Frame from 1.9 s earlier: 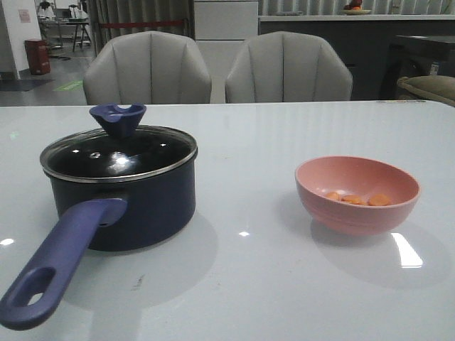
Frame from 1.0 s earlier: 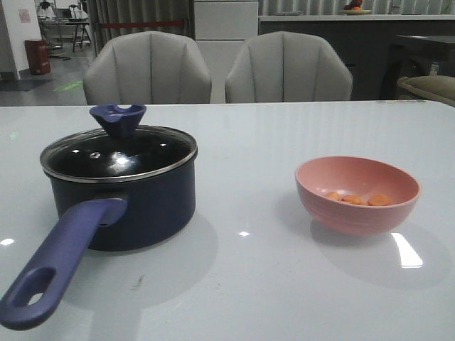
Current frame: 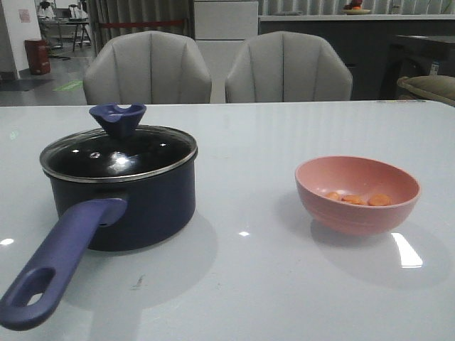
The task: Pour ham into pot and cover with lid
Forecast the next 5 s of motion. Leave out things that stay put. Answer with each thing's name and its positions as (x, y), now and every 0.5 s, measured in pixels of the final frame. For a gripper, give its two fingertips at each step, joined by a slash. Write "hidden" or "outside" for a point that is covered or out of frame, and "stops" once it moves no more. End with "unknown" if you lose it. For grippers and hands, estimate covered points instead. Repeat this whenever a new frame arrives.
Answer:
glass lid with blue knob: (119, 149) (119, 149) (119, 149) (119, 149) (119, 149) (119, 149) (119, 149) (119, 149) (121, 148) (119, 140) hidden
robot's left gripper: outside outside outside outside (31, 80)/(89, 71) (133, 112)/(185, 112) (152, 138)/(202, 138) (154, 156)/(204, 157) (161, 159)/(202, 159) (152, 129)/(193, 129) outside/(44, 110)

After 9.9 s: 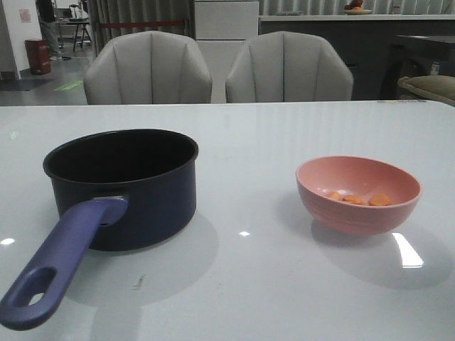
pink bowl: (358, 194) (358, 194) (358, 194) (355, 192) (323, 132) (226, 33) (135, 53) (99, 54) (104, 39) (108, 74) (96, 51)
orange ham slices: (358, 202) (358, 202) (358, 202) (355, 201) (321, 142) (223, 52) (141, 88) (110, 96) (120, 104) hidden hidden
robot's right gripper: outside (438, 97)/outside (384, 150)/(422, 155) (388, 167)/(404, 169) (374, 126)/(389, 129) outside outside outside outside outside outside

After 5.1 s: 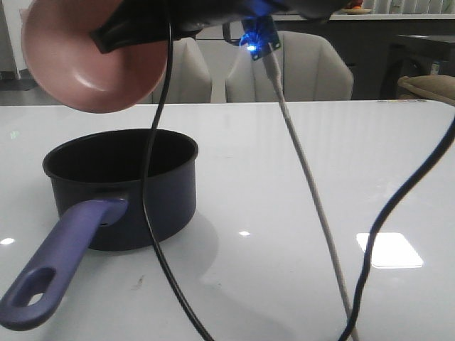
pink bowl: (95, 47) (130, 44) (330, 72) (342, 120) (354, 168) (360, 195) stops
robot's right gripper: outside outside (365, 32)/(379, 34) (386, 126)/(400, 127) (377, 157)/(403, 158) (403, 27)/(441, 27) outside outside stops

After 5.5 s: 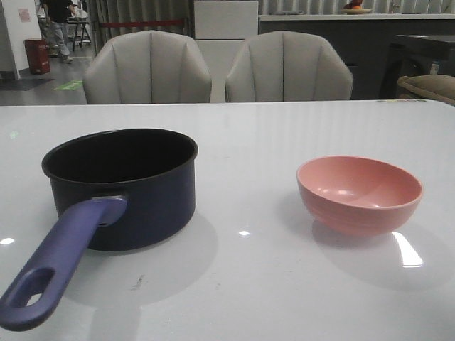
glass lid with blue knob: hidden hidden hidden hidden hidden (1, 106) (90, 112) (109, 131) (113, 141) (117, 147) (120, 149)
robot's left gripper: outside outside outside outside outside outside/(21, 139) (132, 118)/(170, 117) (160, 150)/(197, 153) (159, 154)/(195, 157) (162, 154)/(198, 157) (164, 162)/(202, 165)

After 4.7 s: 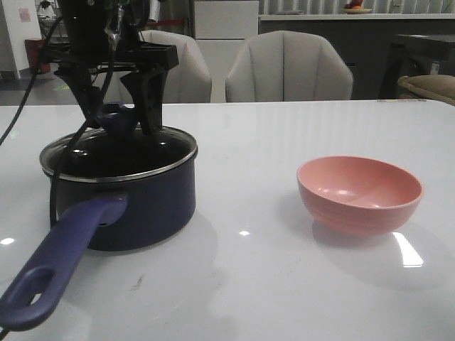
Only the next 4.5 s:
robot's left gripper: (163, 162)/(199, 165) (160, 163)/(206, 168) (156, 100)/(205, 102) (55, 14)/(119, 12) outside outside stops

